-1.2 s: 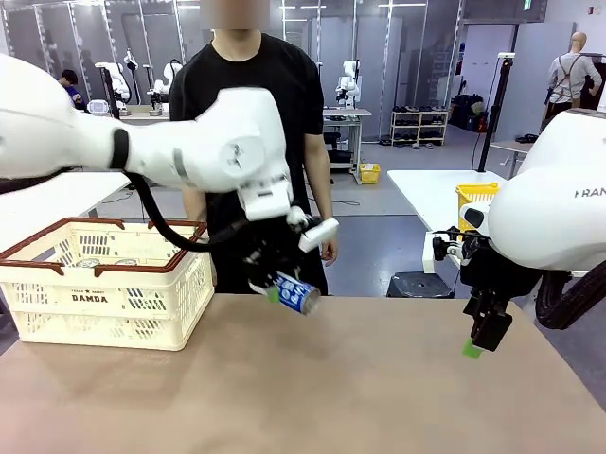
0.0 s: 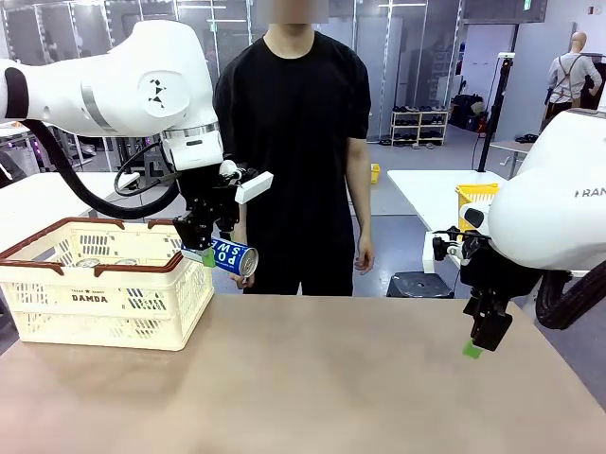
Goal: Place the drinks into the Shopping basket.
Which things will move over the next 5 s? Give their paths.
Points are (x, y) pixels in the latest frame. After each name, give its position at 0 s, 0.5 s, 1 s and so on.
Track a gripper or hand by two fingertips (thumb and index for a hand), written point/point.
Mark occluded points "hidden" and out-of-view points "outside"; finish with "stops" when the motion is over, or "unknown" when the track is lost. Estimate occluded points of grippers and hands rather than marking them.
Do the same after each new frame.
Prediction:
blue Pocari Sweat can: (220, 254) (200, 239) (143, 204) (131, 210) (136, 222) (142, 234) (147, 247) (153, 266) (155, 285) (154, 297) (152, 302)
human hand on the left: (250, 287)/(243, 283) (270, 289)/(263, 286) (276, 288)/(270, 285) (271, 284)/(264, 280) (260, 282)/(253, 279) (249, 281)/(242, 278) (239, 280)/(232, 277) (229, 279)/(222, 276) (224, 281)/(217, 278) (226, 284)/(219, 281) (230, 286)/(224, 283)
human hand on the right: (356, 267)/(361, 274) (376, 271)/(381, 278) (382, 274)/(387, 281) (382, 280)/(386, 287) (372, 279)/(376, 287) (362, 278)/(366, 286) (352, 277)/(356, 285) (342, 275)/(345, 284) (336, 273)/(339, 282) (338, 273)/(342, 281) (343, 274)/(347, 282)
robot's left gripper: (211, 264)/(230, 249) (196, 246)/(206, 230) (139, 212)/(129, 199) (149, 209)/(126, 203) (152, 211)/(129, 205) (156, 224)/(133, 222) (160, 247)/(138, 248) (173, 268)/(151, 270) (178, 282)/(156, 285) (180, 290)/(160, 293) (179, 296)/(158, 299)

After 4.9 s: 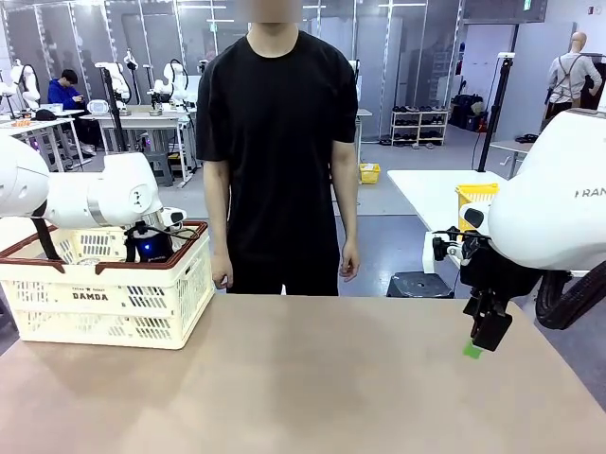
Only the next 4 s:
human hand on the left: (229, 287)/(223, 283) (236, 286)/(229, 282) (241, 286)/(235, 282) (248, 285)/(241, 282) (256, 286)/(249, 282) (265, 286)/(258, 282) (266, 285)/(259, 281) (254, 281)/(248, 277) (247, 278)/(241, 275)
human hand on the right: (342, 273)/(346, 282) (347, 274)/(351, 283) (352, 276)/(356, 285) (358, 279)/(362, 288) (366, 281)/(370, 289) (374, 280)/(379, 288) (374, 281)/(378, 289) (362, 284)/(365, 292) (354, 287)/(357, 294)
robot's left gripper: (180, 295)/(159, 297) (178, 301)/(156, 303) (181, 292)/(146, 296) (178, 287)/(143, 291) (179, 288)/(143, 291) (179, 284)/(144, 287) (172, 265)/(136, 268) (153, 230)/(116, 228) (121, 266)/(82, 259)

